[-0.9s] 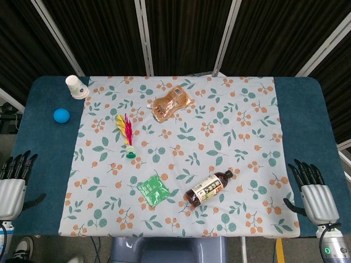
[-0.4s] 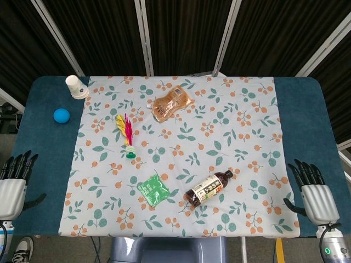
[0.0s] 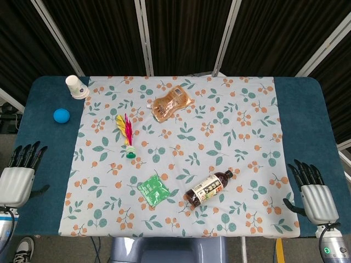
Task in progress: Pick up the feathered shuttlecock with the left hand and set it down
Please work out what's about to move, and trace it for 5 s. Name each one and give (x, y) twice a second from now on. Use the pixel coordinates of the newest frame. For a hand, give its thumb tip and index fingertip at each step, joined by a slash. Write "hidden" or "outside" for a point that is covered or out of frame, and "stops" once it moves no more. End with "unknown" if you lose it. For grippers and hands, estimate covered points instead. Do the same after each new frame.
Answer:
left robot hand: (49, 186)/(47, 147) (66, 147)/(72, 120) (94, 131)/(103, 111) (118, 125)/(126, 110) (129, 125)/(136, 112) (125, 123)/(130, 114) (122, 121)/(126, 116) (122, 120)/(125, 117) (122, 120)/(124, 117) (122, 120)/(125, 117) (127, 115)/(130, 112)
right robot hand: (284, 199)/(288, 164) (284, 199)/(290, 165) (287, 200)/(293, 165) (290, 201)/(297, 166) stops

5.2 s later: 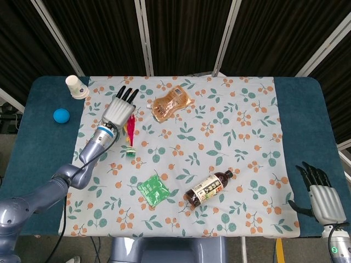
feathered shuttlecock: (129, 132) (129, 132) (123, 137) (124, 144) (124, 147) (120, 160) (121, 161) (120, 163) (111, 169) stops
left robot hand: (129, 113)/(133, 109) (131, 115)/(134, 111) (128, 121)/(129, 116) (120, 136)/(123, 133) (121, 144)/(124, 140) (123, 152)/(126, 146) (123, 153)/(125, 147) (121, 156)/(125, 148) (110, 165)/(122, 144) (80, 174)/(86, 145) (37, 197)/(33, 157)

